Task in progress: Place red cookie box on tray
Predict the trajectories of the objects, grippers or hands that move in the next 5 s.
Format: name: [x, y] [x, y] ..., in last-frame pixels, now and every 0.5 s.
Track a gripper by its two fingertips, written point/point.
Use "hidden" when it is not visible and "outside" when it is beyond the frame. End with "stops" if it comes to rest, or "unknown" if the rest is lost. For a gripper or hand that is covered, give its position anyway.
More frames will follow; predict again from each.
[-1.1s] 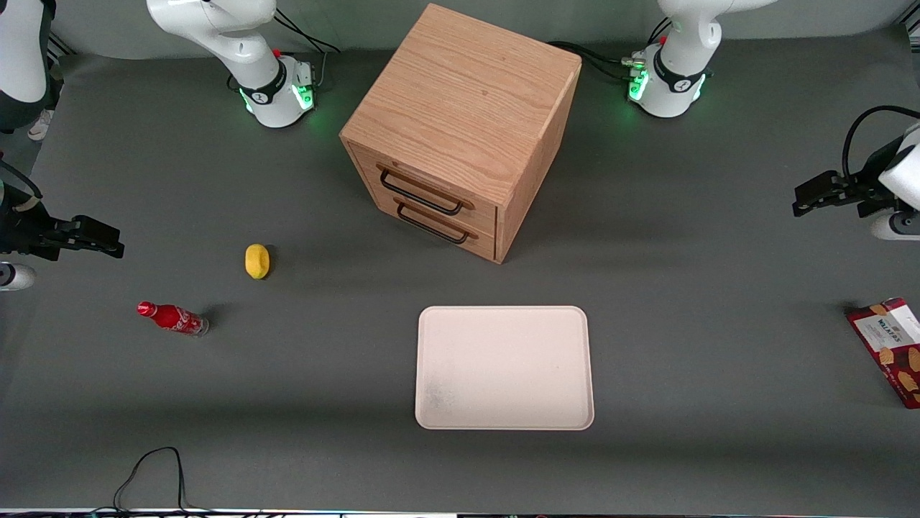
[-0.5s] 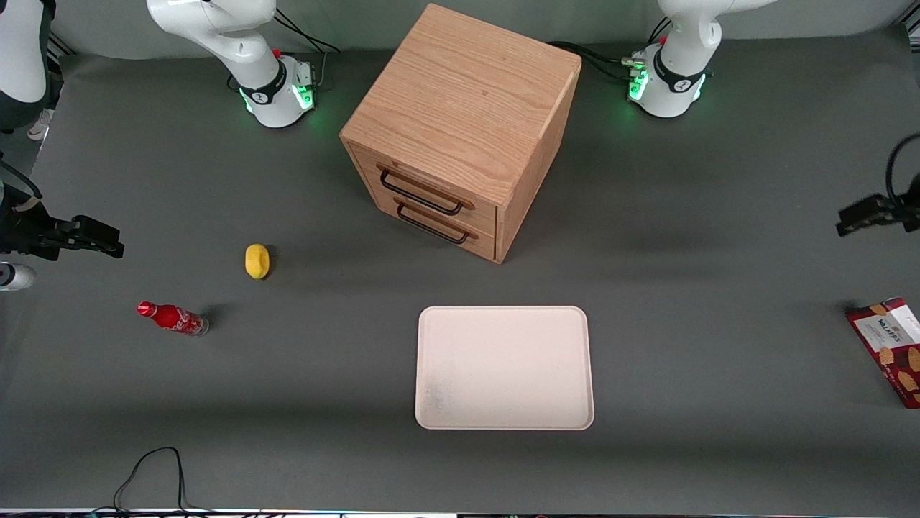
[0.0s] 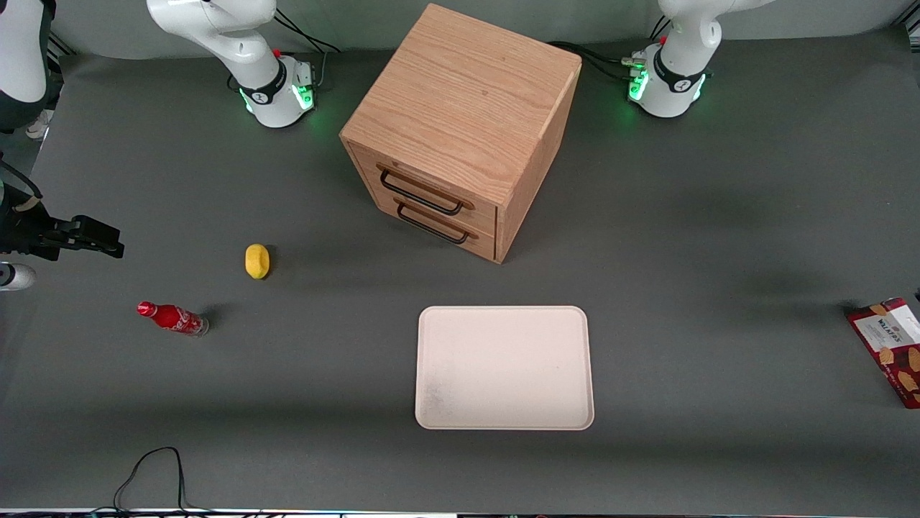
red cookie box: [900, 354] [900, 354] [900, 354] [896, 348] [891, 340] [885, 331] [779, 338] [653, 348] [591, 355] [574, 358] [574, 358]
gripper: outside outside [911, 359]/outside [911, 355]/outside outside [892, 336]/[895, 337] [772, 333]/[774, 333] [634, 345]/[636, 345] [579, 365]/[581, 365] [573, 363]/[574, 363] [564, 367]/[585, 367]

